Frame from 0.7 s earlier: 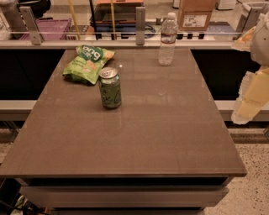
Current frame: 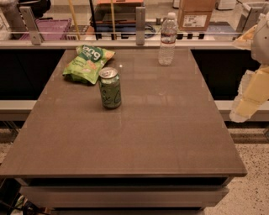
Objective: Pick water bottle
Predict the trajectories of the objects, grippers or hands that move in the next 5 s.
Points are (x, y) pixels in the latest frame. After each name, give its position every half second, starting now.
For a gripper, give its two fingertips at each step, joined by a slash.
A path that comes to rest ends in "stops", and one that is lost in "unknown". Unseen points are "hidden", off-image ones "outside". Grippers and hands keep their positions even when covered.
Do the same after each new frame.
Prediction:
robot gripper: (237, 119)/(233, 44) (227, 109)/(233, 40) (217, 98)/(233, 39) (207, 88)/(232, 40) (196, 78)/(231, 41) (185, 71)/(223, 39) (183, 68)/(220, 37) (178, 66)/(213, 36) (169, 60)/(203, 34) (164, 56)/(197, 32) (159, 52)/(195, 29)

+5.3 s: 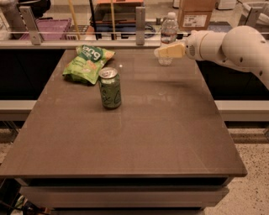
clear water bottle: (168, 40) (168, 40) (168, 40) (168, 40) (168, 40) (169, 40) (168, 40) (167, 40) (166, 40) (167, 36) (169, 30)
robot gripper: (156, 53)/(192, 31) (154, 55)/(188, 35) (154, 54)/(187, 35) (154, 52)/(185, 33) (153, 50)/(181, 30) (156, 45)/(172, 33) (157, 43)/(168, 34) (157, 42)/(167, 34) (157, 42)/(166, 34) (157, 39)/(166, 30) (159, 33)/(169, 24)

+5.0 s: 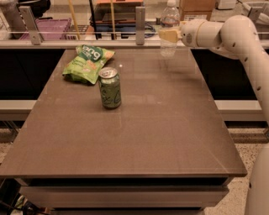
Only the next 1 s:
clear water bottle: (169, 30) (174, 18) (178, 8)
robot gripper: (159, 33)/(169, 24) (163, 23)/(173, 14) (166, 13)/(177, 4)

